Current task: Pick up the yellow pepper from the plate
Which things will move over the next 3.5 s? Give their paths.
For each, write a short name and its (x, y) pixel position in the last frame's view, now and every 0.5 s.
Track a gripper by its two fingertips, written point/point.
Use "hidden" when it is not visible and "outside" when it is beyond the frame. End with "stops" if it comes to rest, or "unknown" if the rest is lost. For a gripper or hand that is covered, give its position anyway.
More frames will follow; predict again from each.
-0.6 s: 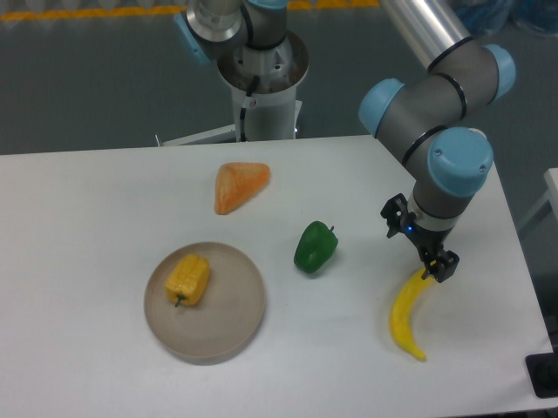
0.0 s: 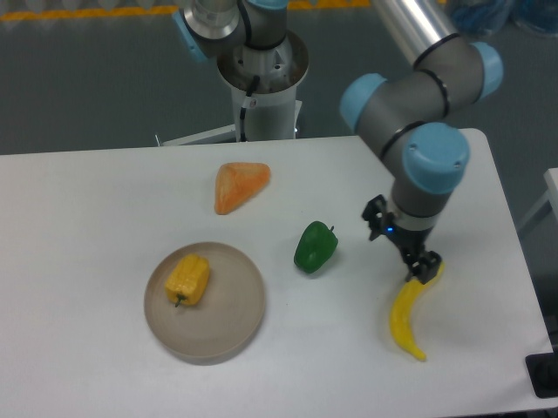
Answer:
yellow pepper: (187, 280) (187, 280) (187, 280) (187, 280) (187, 280) (197, 289) (258, 283) (340, 259)
gripper: (416, 274)/(384, 237) (314, 279)/(279, 245) (256, 278)/(213, 258) (219, 277)/(176, 263) (211, 281)/(169, 266) (194, 294)/(186, 291) (269, 291)/(261, 288) (368, 257)/(362, 254)

